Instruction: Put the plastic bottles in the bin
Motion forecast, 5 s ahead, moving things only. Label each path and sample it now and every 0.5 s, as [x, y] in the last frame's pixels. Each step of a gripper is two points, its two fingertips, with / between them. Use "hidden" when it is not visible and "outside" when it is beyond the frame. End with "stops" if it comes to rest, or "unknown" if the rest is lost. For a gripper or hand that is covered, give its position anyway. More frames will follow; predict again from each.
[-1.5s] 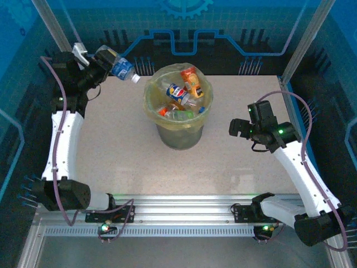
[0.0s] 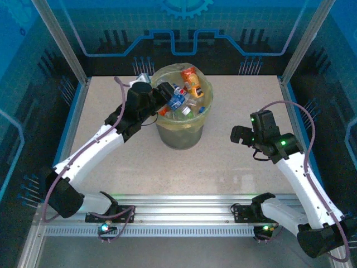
clear water bottle with blue label: [173, 97] [174, 100] [171, 101] [171, 103] [170, 102] [169, 102] [167, 102] [164, 103] stops
robot's left gripper: [164, 93]/[170, 87] [164, 98]/[174, 89] [157, 99]/[172, 86] [152, 90]/[171, 79] [140, 86]/[161, 76] [142, 74]/[167, 71] [141, 84]/[165, 84] [136, 90]/[160, 90] [136, 93]/[160, 92] [128, 93]/[152, 89] [100, 115]/[122, 106]
robot's right gripper: [237, 134]/[258, 139] [236, 134]/[257, 139] [235, 134]/[256, 139] [234, 133]/[256, 139] [234, 133]/[256, 138] [234, 133]/[256, 138] [234, 133]/[256, 138] [234, 132]/[255, 137] [233, 132]/[255, 138] [236, 130]/[258, 135] [243, 131]/[265, 135]

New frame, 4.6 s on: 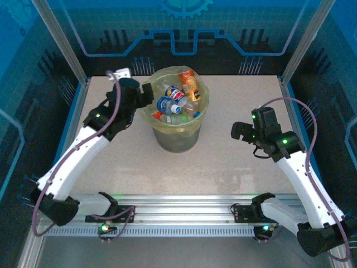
robot's left gripper: [121, 92]/[145, 87] [99, 120]/[120, 110] [106, 130]/[126, 123] [110, 125]/[130, 122] [109, 120]/[129, 118] [111, 128]/[130, 126] [114, 125]/[132, 124] stops
robot's right gripper: [237, 129]/[259, 135] [243, 133]/[265, 136] [241, 139]/[263, 141] [236, 137]/[257, 135] [237, 130]/[258, 129] [234, 131]/[254, 129] [231, 130]/[250, 126] [228, 130]/[246, 125] [228, 126]/[246, 122] stops

